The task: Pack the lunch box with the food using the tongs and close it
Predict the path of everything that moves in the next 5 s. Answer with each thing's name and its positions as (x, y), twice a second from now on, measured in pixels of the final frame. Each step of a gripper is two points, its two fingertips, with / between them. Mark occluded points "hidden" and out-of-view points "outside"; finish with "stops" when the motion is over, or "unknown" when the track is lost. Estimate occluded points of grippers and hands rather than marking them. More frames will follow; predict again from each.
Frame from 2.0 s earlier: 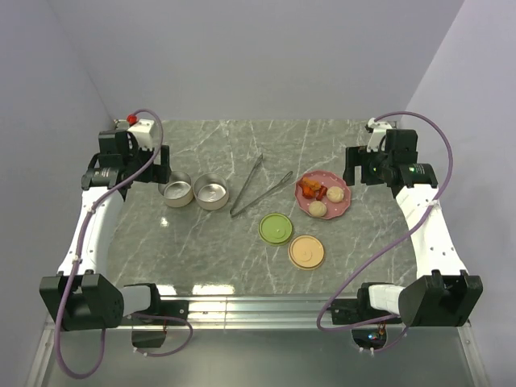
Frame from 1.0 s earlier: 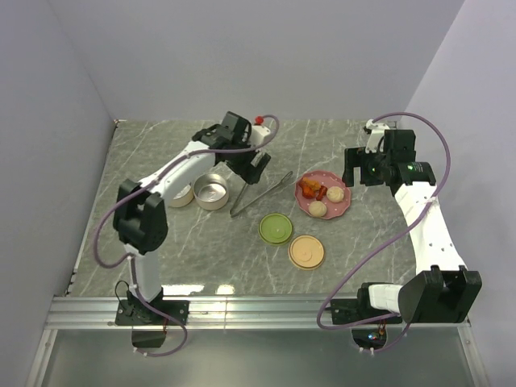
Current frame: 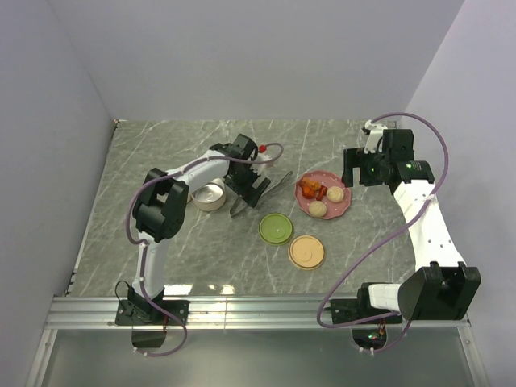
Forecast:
metal tongs: (257, 188) (258, 188) (262, 190) (266, 188) (268, 182) (268, 176) (267, 180) (266, 185) (263, 190) (261, 194) (262, 195)
robot's left gripper: (238, 193)/(255, 207) (242, 192)/(258, 206) (246, 190)/(262, 203) (249, 196)/(259, 205) (258, 181)/(267, 189) (263, 179)/(269, 184) (268, 184)/(272, 189) (269, 191)/(271, 196) (268, 196)/(269, 200) (265, 200)/(266, 205) (265, 202)/(266, 208)
robot's right gripper: (343, 179)/(371, 176) (343, 180)/(370, 177) (344, 180)/(371, 177) (343, 180)/(370, 176) (344, 175)/(371, 166) (329, 188)/(349, 161) (285, 204)/(291, 172) (281, 197)/(284, 167) (281, 194)/(281, 185) (280, 195)/(280, 188) (282, 196)/(282, 189)

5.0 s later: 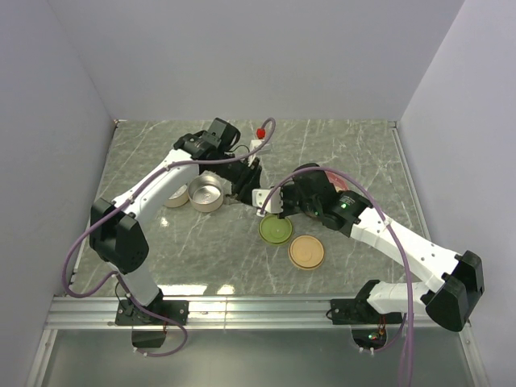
metal tongs: (262, 195) (264, 198) (267, 196) (269, 189) (272, 187) (279, 194) (287, 205) (288, 206) (288, 207) (270, 173) (198, 172)
white steamed bun: hidden hidden hidden (318, 209) (318, 209) (318, 209) (318, 209) (318, 209) (319, 208) (306, 165) (228, 153)
robot's left gripper: (265, 202)/(266, 208) (265, 207)/(266, 212) (265, 205)/(267, 209) (259, 195)/(262, 199) (253, 190)/(259, 199) (261, 198)/(267, 209) (271, 206)/(277, 217) (272, 208)/(277, 218) (273, 210)/(277, 217) (259, 181)/(264, 188) (185, 186)/(192, 191)
robot's right gripper: (282, 195)/(282, 188) (284, 198)/(284, 191) (286, 198)/(286, 187) (292, 201)/(302, 170) (327, 187)/(353, 168) (334, 194)/(361, 182) (349, 182)/(371, 185) (348, 182)/(368, 184) (348, 179)/(368, 182) (350, 172)/(370, 174) (350, 168)/(369, 171)

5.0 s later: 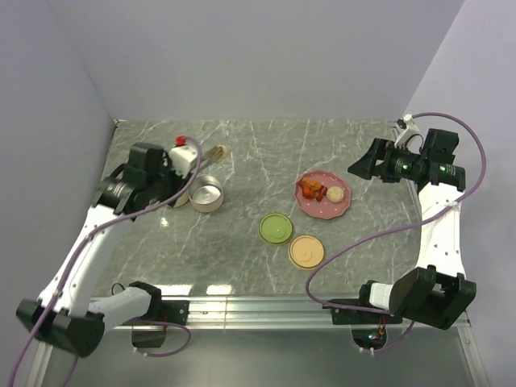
metal tongs: (192, 173) (159, 195) (150, 205) (153, 206) (155, 206) (152, 175) (234, 167) (295, 177) (307, 187) (306, 192) (307, 194)
white steamed bun: (221, 152) (181, 176) (173, 188) (176, 192) (177, 193) (177, 193) (177, 193) hidden hidden (177, 193) (177, 193)
robot's left gripper: (176, 188)/(182, 193) (145, 214)/(152, 218) (138, 216)/(145, 219) (144, 217)/(150, 220) (141, 215)/(154, 220) (139, 183)/(152, 189) (221, 172)/(229, 183) (284, 179)/(288, 191) (291, 189)/(295, 201) (290, 194)/(294, 204) (293, 195)/(296, 206)
robot's right gripper: (349, 168)/(369, 171) (337, 168)/(357, 168) (337, 168)/(356, 168) (337, 170)/(356, 171) (337, 172)/(357, 172) (337, 171)/(357, 172) (341, 172)/(362, 174) (368, 155)/(390, 163) (377, 153)/(396, 164) stops

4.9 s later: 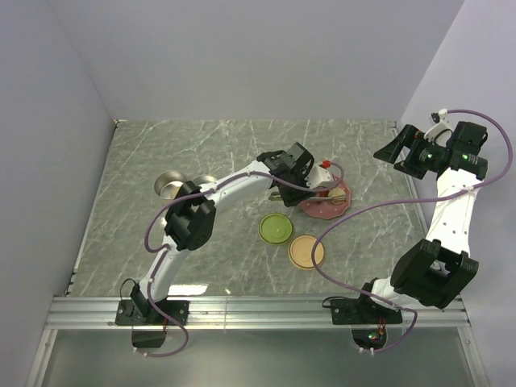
metal tongs: (307, 194) (308, 194) (306, 185) (285, 167) (190, 179) (137, 196) (136, 198) (138, 197) (164, 170) (241, 165) (278, 178)
white steamed bun: (337, 195) (338, 196) (337, 186) (321, 162) (223, 163) (165, 177) (163, 184) (164, 188) (166, 189) (166, 189) hidden
robot's left gripper: (293, 195)/(296, 206) (293, 196)/(296, 205) (296, 187)/(299, 193) (268, 169)/(272, 175) (173, 188)/(178, 192) (129, 211)/(136, 213) (131, 210)/(137, 212) (128, 206)/(140, 210) (148, 180)/(160, 188) (226, 169)/(234, 179) (265, 178)/(270, 190)
robot's right gripper: (375, 154)/(394, 165) (375, 154)/(394, 165) (375, 154)/(394, 165) (374, 155)/(393, 165) (348, 159)/(368, 163) (341, 162)/(362, 165) (341, 162)/(362, 165) (341, 162)/(362, 165) (341, 162)/(362, 165) (347, 157)/(370, 159) (355, 158)/(377, 162)

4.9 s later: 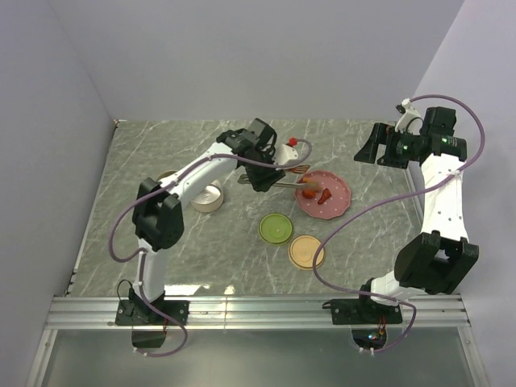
metal tongs: (277, 177) (281, 180) (286, 181) (290, 175) (292, 175) (292, 179) (293, 180) (292, 180) (274, 185) (230, 187) (188, 190)
orange fried food piece: (311, 185) (311, 185) (313, 182) (318, 177) (322, 177) (324, 181) (325, 182) (325, 182) (307, 186) (265, 182) (218, 178)
robot's left gripper: (263, 178)/(267, 190) (268, 180)/(272, 192) (272, 182)/(275, 191) (278, 174)/(281, 181) (281, 176)/(283, 183) (279, 183)/(281, 189) (282, 181)/(284, 188) (279, 185)/(281, 192) (263, 189)/(266, 197) (213, 191)/(218, 198) (172, 198)/(179, 204)

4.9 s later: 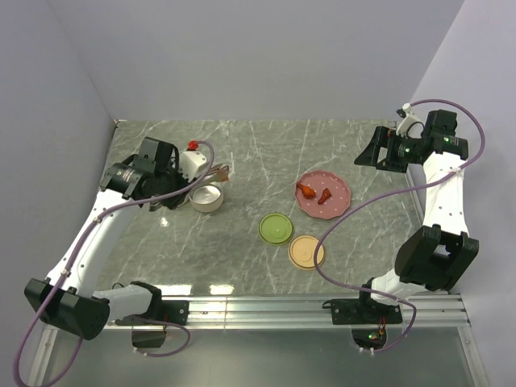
metal tongs: (190, 188) (178, 199) (185, 187) (213, 164) (261, 176) (272, 180) (278, 180) (282, 178) (282, 171) (245, 167) (193, 187)
orange fried food piece: (221, 175) (204, 190) (207, 197) stops
red-orange chicken drumstick: (306, 191) (306, 191) (306, 191) (306, 191) (306, 191) (306, 191) (308, 187) (310, 184) (312, 174) (277, 163) (222, 174)
robot's left gripper: (177, 195)/(183, 201) (166, 207)/(172, 212) (168, 197)/(179, 206) (187, 171)/(199, 182) (246, 177)/(251, 191) (262, 177)/(263, 191) (266, 178)/(266, 191) (271, 176)/(271, 183) (271, 175)/(272, 182) (239, 168)/(242, 176) (174, 198)/(180, 203)

